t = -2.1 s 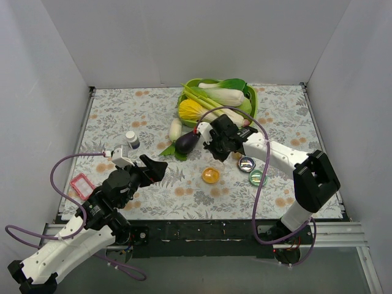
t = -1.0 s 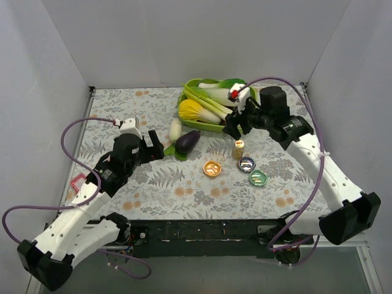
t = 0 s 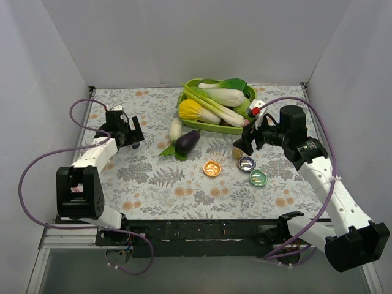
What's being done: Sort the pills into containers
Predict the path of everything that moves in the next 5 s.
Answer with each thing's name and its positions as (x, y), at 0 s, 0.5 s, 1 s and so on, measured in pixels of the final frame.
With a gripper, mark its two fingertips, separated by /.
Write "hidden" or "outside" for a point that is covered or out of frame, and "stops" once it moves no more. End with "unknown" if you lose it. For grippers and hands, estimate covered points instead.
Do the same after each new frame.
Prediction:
white pill bottle: (132, 140) (150, 150) (167, 160) (190, 178) (208, 193) (208, 192) (208, 192) (208, 192) (208, 180) (213, 170) (212, 169)
white bottle cap: hidden hidden hidden hidden hidden hidden (208, 187) hidden hidden (220, 162) (219, 162)
robot's left gripper: (121, 143)/(141, 137) (126, 141)/(140, 137) (133, 142)/(142, 140) (191, 182)/(198, 189) (203, 184)/(214, 193) (184, 174)/(203, 184) (164, 167)/(182, 175) (166, 169)/(183, 179) (182, 176)/(194, 193) (198, 163)/(211, 184) (208, 161)/(220, 181)
robot's right gripper: (233, 143)/(243, 129) (231, 146)/(240, 131) (230, 150)/(237, 133) (231, 181)/(229, 162) (230, 189)/(226, 170) (225, 200)/(219, 182) (210, 197)/(203, 180) (210, 198)/(204, 184) (209, 185)/(207, 175) (216, 168)/(216, 160) (215, 169)/(214, 162)

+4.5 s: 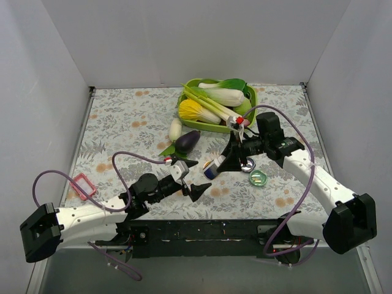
white pill bottle: (213, 169) (212, 169) (210, 171) (207, 174) (206, 178) (205, 183) (204, 188) (203, 187) (202, 186) stops
white bottle cap: (220, 162) (219, 162) (216, 164) (213, 169) (212, 173) (212, 177) (211, 181) (210, 181) (208, 180) stops
robot's left gripper: (198, 163)/(212, 183) (208, 161)/(221, 180) (211, 166)/(218, 175) (203, 172)/(210, 183) (204, 173)/(210, 184) (204, 171)/(211, 182) (207, 181)/(212, 192) (203, 185)/(208, 196) (203, 181)/(209, 191) (202, 181)/(208, 191) (203, 190)/(207, 201)
robot's right gripper: (216, 169)/(216, 161) (215, 169)/(214, 162) (215, 169)/(215, 162) (220, 164)/(223, 150) (210, 169)/(216, 162) (211, 169)/(213, 167) (210, 185)/(207, 175) (211, 177)/(207, 157) (204, 177)/(211, 169) (204, 178)/(206, 174) (211, 192)/(206, 182)

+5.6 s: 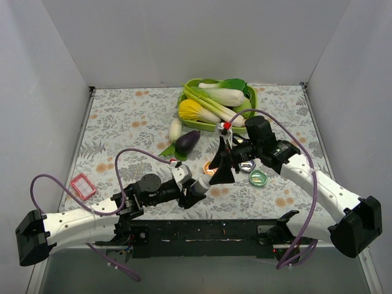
robot's left gripper: (201, 185)/(206, 195) (201, 183)/(206, 193) (200, 182)/(206, 192) (201, 192)/(205, 202) (201, 185)/(206, 196) (202, 177)/(209, 187) (202, 178)/(209, 187) (202, 182)/(207, 192) (201, 191)/(205, 202) (199, 185)/(204, 195) (199, 183)/(204, 193)
robot's right gripper: (209, 181)/(209, 167) (205, 177)/(209, 170) (205, 180)/(206, 176) (212, 196)/(203, 180) (212, 162)/(212, 144) (208, 174)/(213, 169) (207, 173)/(211, 170) (207, 176)/(207, 172) (211, 191)/(203, 177) (205, 174)/(209, 162) (203, 179)/(207, 175)

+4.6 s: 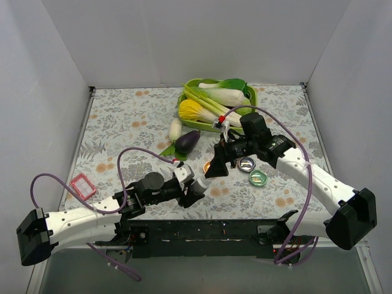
white pill bottle: (199, 186) (197, 187) (200, 188) (200, 190) (200, 188) (200, 187) (200, 186) (199, 182) (195, 166) (187, 142) (170, 119)
white bottle cap: (205, 181) (203, 181) (206, 181) (206, 183) (206, 182) (206, 180) (210, 172) (216, 162) hidden hidden hidden
robot's left gripper: (199, 184)/(205, 194) (198, 183)/(204, 193) (201, 186)/(205, 197) (201, 189)/(205, 200) (200, 187)/(205, 197) (201, 186)/(205, 197) (201, 185)/(205, 196) (200, 182)/(205, 193) (197, 170)/(203, 180) (190, 137)/(198, 147) (176, 109)/(183, 121)
robot's right gripper: (204, 175)/(210, 165) (204, 179)/(206, 176) (208, 186)/(203, 178) (211, 189)/(200, 170) (213, 182)/(207, 164) (206, 187)/(205, 174) (206, 183)/(206, 176) (225, 154)/(228, 147) (275, 160)/(282, 157) (269, 160)/(285, 154) (266, 162)/(281, 155)

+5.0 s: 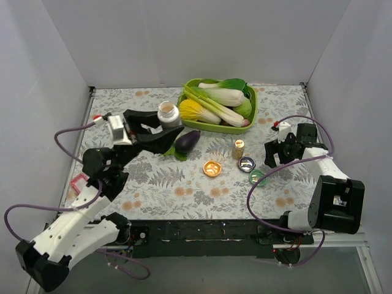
white pill bottle: (170, 119) (183, 124) (187, 156) (192, 165) (196, 171) (198, 171) stops
robot's left gripper: (176, 109)/(183, 122) (190, 120)/(196, 131) (190, 152)/(194, 162) (192, 176)/(197, 184) (195, 175)/(200, 183) (196, 176)/(201, 183) stops

